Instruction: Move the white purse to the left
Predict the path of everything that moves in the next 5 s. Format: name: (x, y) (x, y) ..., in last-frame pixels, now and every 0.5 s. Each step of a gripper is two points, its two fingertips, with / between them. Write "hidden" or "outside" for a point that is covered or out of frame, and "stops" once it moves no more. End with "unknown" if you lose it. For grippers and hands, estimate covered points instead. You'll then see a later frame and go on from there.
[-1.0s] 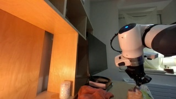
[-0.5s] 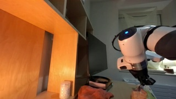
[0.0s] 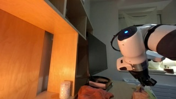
white patterned purse: (143, 96) (143, 96) (141, 96) (137, 96) (134, 96) (134, 96) (135, 96) (135, 96) (135, 95) stops
gripper: (143, 85)/(144, 85) (141, 86)/(142, 86) (138, 86)/(138, 86) (129, 87)/(130, 87) (121, 88)/(121, 89) (119, 92)/(120, 92) (121, 95)/(121, 94) (121, 95)/(122, 95) (123, 97)/(123, 97) outside outside

